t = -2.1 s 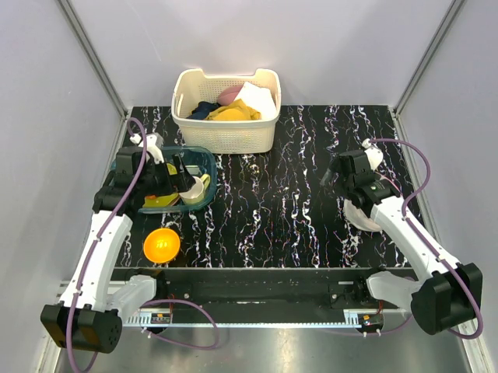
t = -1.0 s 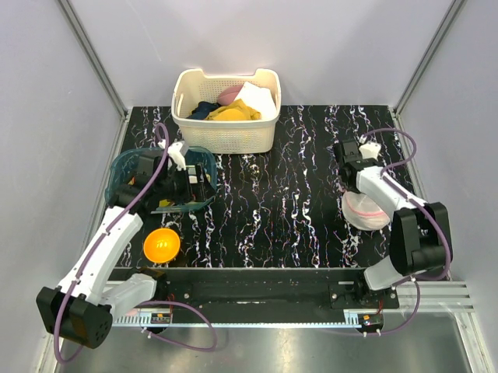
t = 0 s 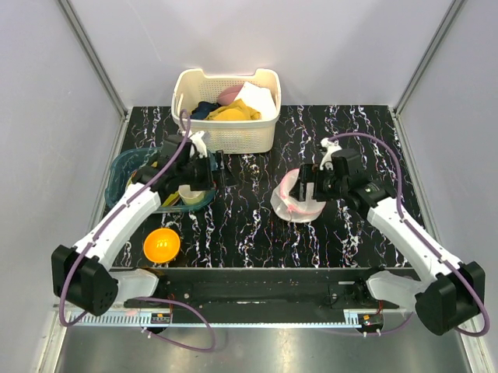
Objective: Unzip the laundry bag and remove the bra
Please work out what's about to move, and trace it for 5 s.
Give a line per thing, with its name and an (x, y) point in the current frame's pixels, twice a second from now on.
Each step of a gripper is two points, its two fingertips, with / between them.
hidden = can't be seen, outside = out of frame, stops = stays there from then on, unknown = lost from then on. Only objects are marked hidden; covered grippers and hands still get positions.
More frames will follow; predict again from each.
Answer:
white mesh laundry bag with pink zipper: (299, 196) (299, 193) (299, 193) (291, 197) (281, 199) (281, 200) (282, 201) (280, 200) (277, 199) (266, 193) (264, 193)
robot's left gripper: (216, 185)/(238, 183) (262, 176)/(283, 175) (283, 181)/(283, 181) (268, 190)/(268, 190) (259, 195)/(263, 194) (252, 201)/(272, 196) (256, 208)/(276, 200) (254, 215)/(271, 205) (261, 210)/(270, 203) (263, 190)/(263, 190) (260, 195)/(260, 195)
robot's right gripper: (292, 193)/(314, 191) (318, 185)/(339, 197) (316, 190)/(335, 204) (304, 193)/(319, 208) (292, 193)/(299, 201) (296, 198)/(297, 199) (297, 197)/(297, 197) (290, 190)/(290, 190) (291, 194)/(291, 194) (294, 186)/(304, 193) (271, 205)/(281, 208)

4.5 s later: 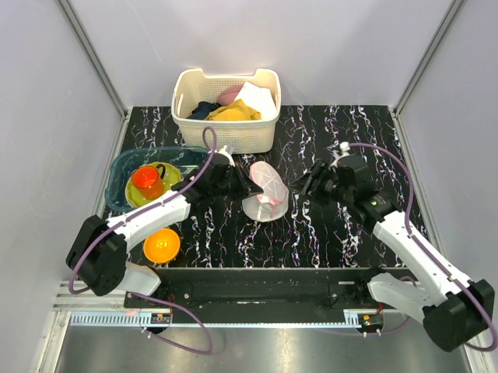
white mesh laundry bag with pink zipper: (265, 193) (264, 193) (264, 194) (264, 194) (264, 194) (266, 194) (274, 189) (272, 189) (275, 188) (279, 190) (282, 194)
robot's left gripper: (262, 190)/(262, 190) (260, 195)/(260, 195) (261, 196)/(261, 196) (261, 196)/(261, 196) (260, 196)/(260, 196) (256, 194)/(256, 194) (256, 181)/(276, 176) (248, 200)/(268, 192) (269, 195)/(269, 195) (267, 185)/(267, 185) (263, 172)/(282, 165)
robot's right gripper: (289, 187)/(300, 193) (271, 206)/(281, 208) (261, 204)/(268, 206) (265, 206)/(268, 207) (274, 206)/(274, 206) (283, 212)/(283, 212) (286, 209)/(286, 209) (284, 210)/(284, 210) (283, 208)/(283, 208) (297, 209)/(297, 209) (285, 205)/(285, 205)

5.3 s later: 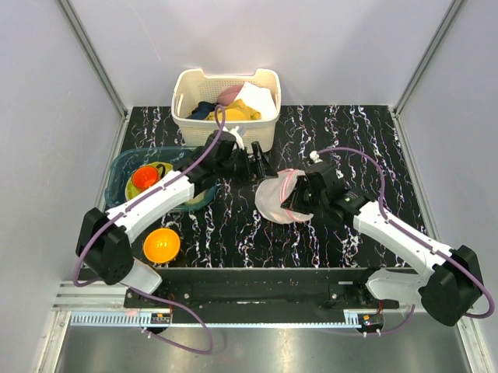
robot's left gripper: (258, 182)/(277, 175) (277, 197)/(289, 193) (278, 186)/(278, 186) (277, 167)/(295, 162) (254, 183)/(273, 176) (264, 200)/(282, 190) (275, 189)/(275, 189) (278, 170)/(278, 170) (259, 173)/(280, 166) (269, 207)/(289, 199) (281, 195)/(281, 195)
robot's right gripper: (283, 205)/(283, 205) (282, 206)/(282, 206) (296, 222)/(296, 222) (294, 208)/(294, 208) (289, 208)/(289, 208) (288, 208)/(288, 208) (291, 210)/(291, 210) (299, 210)/(299, 210) (293, 210)/(293, 210) (291, 210)/(291, 210) (296, 216)/(296, 216)

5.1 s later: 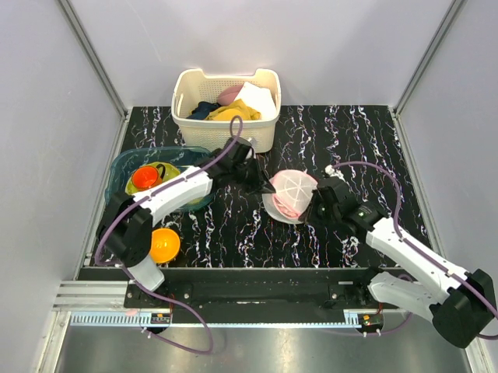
white mesh laundry bag with pink zipper: (289, 197) (286, 196) (284, 196) (284, 198) (284, 199) (283, 198) (283, 199) (284, 198) (287, 199) (287, 198) (281, 184)
light pink bra: hidden (286, 198) (284, 199) (284, 201) (284, 201) (284, 201) (283, 201) (281, 203) (281, 204) (280, 201) (276, 183)
dark red bra: hidden hidden hidden hidden hidden hidden hidden (285, 201) (285, 202) (285, 198) (284, 177)
robot's left gripper: (274, 190)/(274, 190) (266, 180)/(266, 180) (270, 181)/(270, 181) (271, 184)/(271, 184) (272, 185)/(272, 185) (272, 186)/(274, 185) (260, 187)/(277, 184) (278, 188)/(292, 189) (271, 203)/(289, 207) (284, 191)/(284, 191) (278, 143)/(278, 143)
robot's right gripper: (301, 218)/(301, 218) (311, 215)/(311, 215) (302, 214)/(323, 218) (274, 201)/(298, 199) (289, 196)/(299, 195) (296, 197)/(296, 197) (300, 196)/(300, 196) (314, 198)/(314, 198) (321, 204)/(321, 204) stops

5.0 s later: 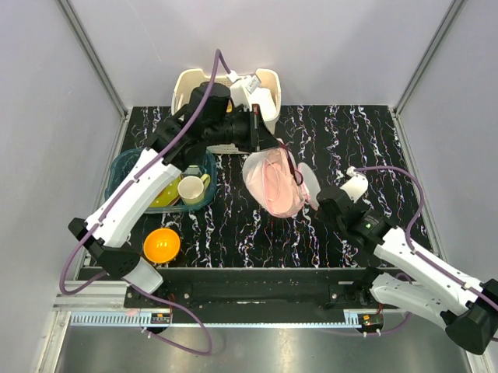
white mesh laundry bag with pink zipper: (280, 183) (284, 193) (285, 204) (285, 214) (283, 209) (281, 205) stops
light pink bra: (276, 182) (285, 193) (293, 207) (298, 218) (287, 208) (277, 198) (274, 196) (271, 183) (253, 106) (228, 83) (211, 113)
dark red bra: (284, 175) (287, 184) (288, 194) (289, 203) (286, 199) (282, 196) (282, 195) (281, 195) stops
robot's left gripper: (280, 144)/(280, 144) (299, 201)/(299, 201) (295, 159)/(295, 159) (291, 179)/(291, 179) (275, 175)/(275, 175) (264, 168)/(286, 167) (260, 181)/(284, 187) (272, 200)/(272, 200) (248, 114)/(248, 114) (222, 73)/(222, 73) (206, 118)/(223, 109)
robot's right gripper: (321, 207)/(321, 207) (318, 204)/(318, 204) (317, 202)/(317, 202) (315, 205)/(315, 205) (324, 203)/(324, 203) (309, 195)/(309, 195) (308, 194)/(308, 194) (308, 195)/(308, 195) (308, 202)/(308, 202) stops

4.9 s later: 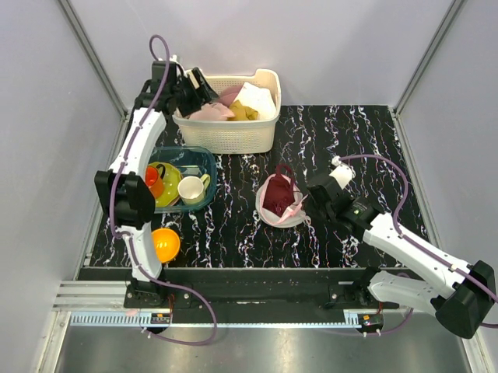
white mesh laundry bag with pink zipper: (282, 202) (282, 202) (281, 204) (280, 207) (277, 210) (271, 213) (274, 210) stops
dark red bra: (278, 194) (278, 194) (278, 196) (276, 195) (272, 182) (266, 170) (254, 132) (224, 94) (212, 91) (214, 103) (215, 104)
robot's left gripper: (202, 107)/(218, 96) (252, 163)/(267, 163) (271, 196)/(285, 198) (282, 206)/(283, 206) (278, 168)/(278, 168) (270, 143)/(270, 143) (258, 78)/(258, 78) (218, 32)/(218, 32) (188, 32)/(188, 32) (196, 75)/(215, 63) (215, 118)/(240, 113)
robot's right gripper: (305, 202)/(305, 202) (303, 200)/(303, 200) (305, 198)/(305, 198) (307, 200)/(307, 200) (308, 200)/(308, 200) (308, 202)/(308, 202) (304, 201)/(304, 201) (303, 202)/(303, 202) (301, 201)/(301, 201) (301, 201)/(301, 201) (292, 199)/(308, 205)

